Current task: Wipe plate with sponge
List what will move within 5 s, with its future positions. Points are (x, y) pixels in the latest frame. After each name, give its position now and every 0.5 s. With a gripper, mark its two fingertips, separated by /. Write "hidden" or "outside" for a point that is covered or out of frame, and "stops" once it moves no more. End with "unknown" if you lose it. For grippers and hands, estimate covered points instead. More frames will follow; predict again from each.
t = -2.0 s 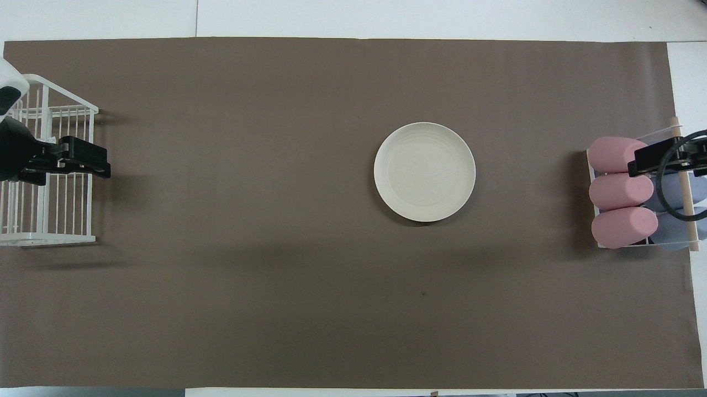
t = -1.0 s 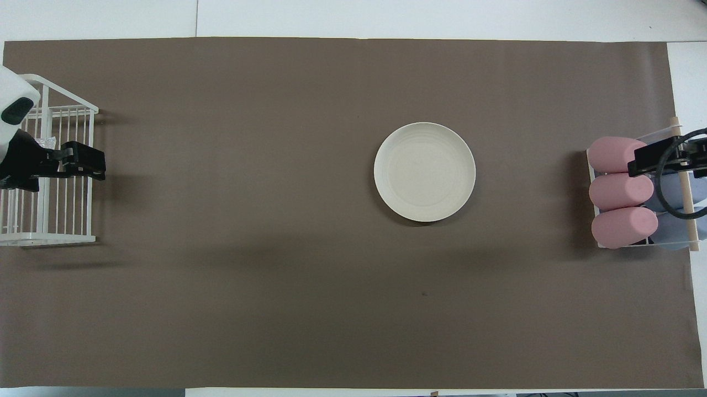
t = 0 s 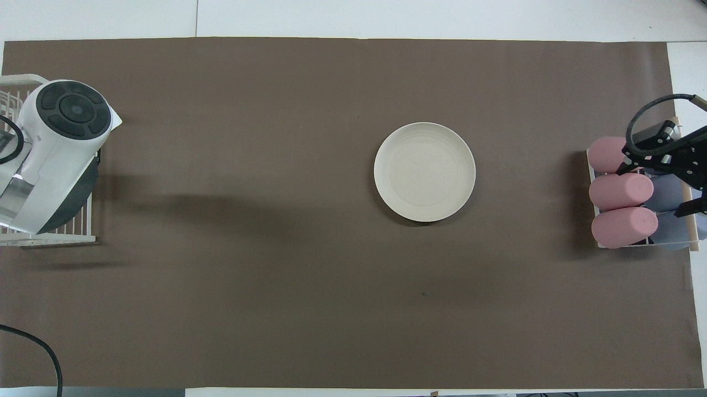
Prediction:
silver mesh sponge: hidden hidden hidden hidden (111, 166) (192, 172) (253, 196) (296, 222) (320, 234) (323, 240) (323, 243)
robot's left gripper: (59, 159)/outside (56, 161)/(3, 155) (31, 156)/(28, 156) (35, 144)/(32, 143) (109, 155)/(107, 155) (178, 154)/(176, 156) (236, 198)/(236, 199) (291, 224)/(291, 225) (305, 233)/(305, 234) (304, 237)/(304, 238) (304, 241)/(304, 242)
robot's right gripper: (661, 215)/(616, 165) (633, 226)/(604, 168) (631, 230)/(601, 173) (621, 233)/(592, 175) (602, 237)/(576, 178) (567, 245)/(545, 185) (496, 253)/(486, 190) (411, 269)/(409, 205) (349, 298)/(343, 237) (343, 279)/(339, 220) (343, 274)/(340, 219)

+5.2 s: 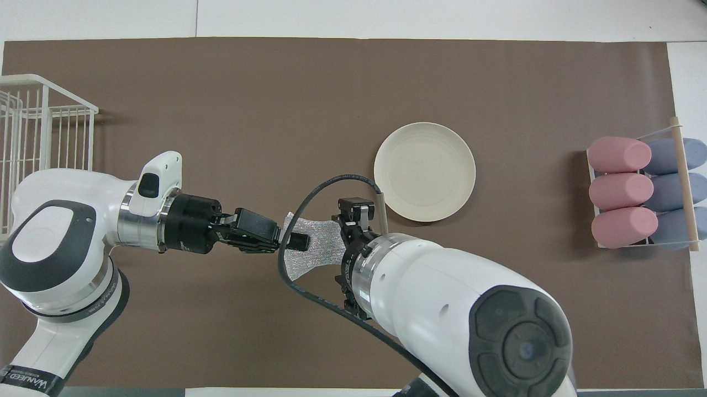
silver mesh sponge: (323, 244) (319, 246) (318, 246) (344, 239) (369, 225) (391, 209) (420, 199) (428, 194) (428, 193) (397, 195) (404, 191)
robot's left gripper: (304, 242)/(304, 243) (303, 243)/(303, 244) (301, 245)/(298, 250) (280, 240)/(271, 250) (233, 238)/(214, 245) (195, 237)/(164, 238) (169, 233)/(133, 231) (167, 230)/(131, 229) (168, 227)/(131, 228) (167, 223)/(130, 224) (165, 218)/(128, 221)
robot's right gripper: (340, 263)/(337, 222) (331, 245)/(331, 239) (331, 245)/(331, 239) (358, 235)/(357, 229) (377, 212)/(375, 207) (419, 193)/(418, 189) (425, 199)/(424, 195) (439, 192)/(439, 188) (441, 191)/(440, 187) (410, 194)/(409, 191) (421, 187)/(420, 183)

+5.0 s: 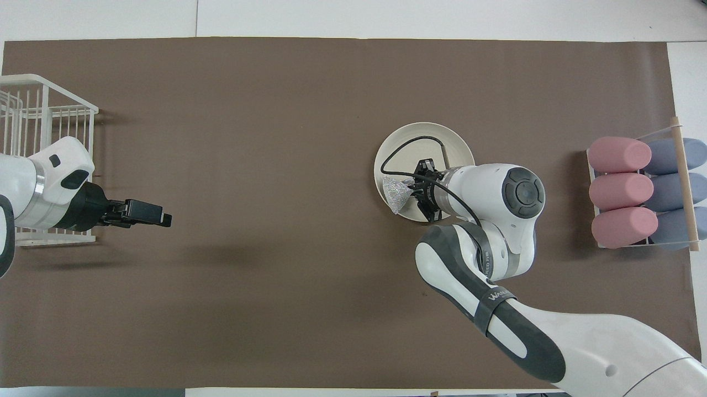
silver mesh sponge: (401, 192) (430, 182) (413, 187) (401, 188) (410, 180) (418, 197) (404, 217) (392, 218) (382, 214) stops
robot's left gripper: (165, 219)/(128, 221) (167, 217)/(129, 220) (174, 212)/(136, 219) (181, 209)/(142, 216) (204, 200)/(173, 216) (247, 191)/(227, 214) (274, 180)/(262, 211) (332, 183)/(321, 222) (371, 194)/(357, 230) (370, 201)/(367, 209) (369, 203)/(368, 205)
robot's right gripper: (419, 188)/(418, 184) (446, 177)/(445, 174) (406, 190)/(405, 186) (406, 187)/(405, 183) (426, 174)/(424, 170) (437, 184)/(436, 178) (415, 219)/(414, 212) (401, 210)/(399, 204) (395, 209)/(394, 203) (395, 209)/(394, 203) (404, 213)/(399, 192)

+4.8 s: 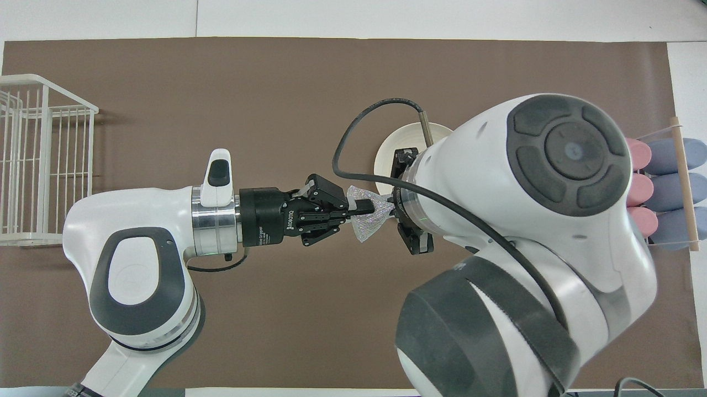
silver mesh sponge: (381, 211) (387, 210) (361, 201) (272, 206) (177, 202) (83, 182) hidden hidden hidden hidden hidden
robot's left gripper: (369, 203)/(368, 205) (368, 203)/(367, 205) (344, 195)/(343, 197) (249, 199)/(248, 200) (171, 199)/(169, 200) (82, 172)/(79, 172) outside outside (16, 156)/(13, 157) (26, 154)/(23, 154) (53, 151)/(6, 153)
robot's right gripper: (396, 209)/(395, 201) (454, 223)/(431, 183) (605, 197)/(551, 165) (677, 189)/(615, 176) (683, 181)/(621, 179) (696, 177)/(633, 176) outside/(651, 178) outside/(646, 176) (706, 176)/(644, 176) stops

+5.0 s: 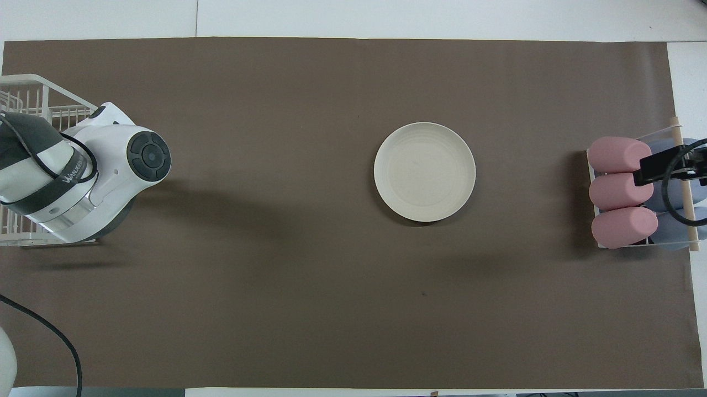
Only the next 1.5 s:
robot's left gripper: (52, 151)/(6, 153) (62, 140)/(2, 147) (74, 132)/(10, 146) (106, 178)/(42, 195)

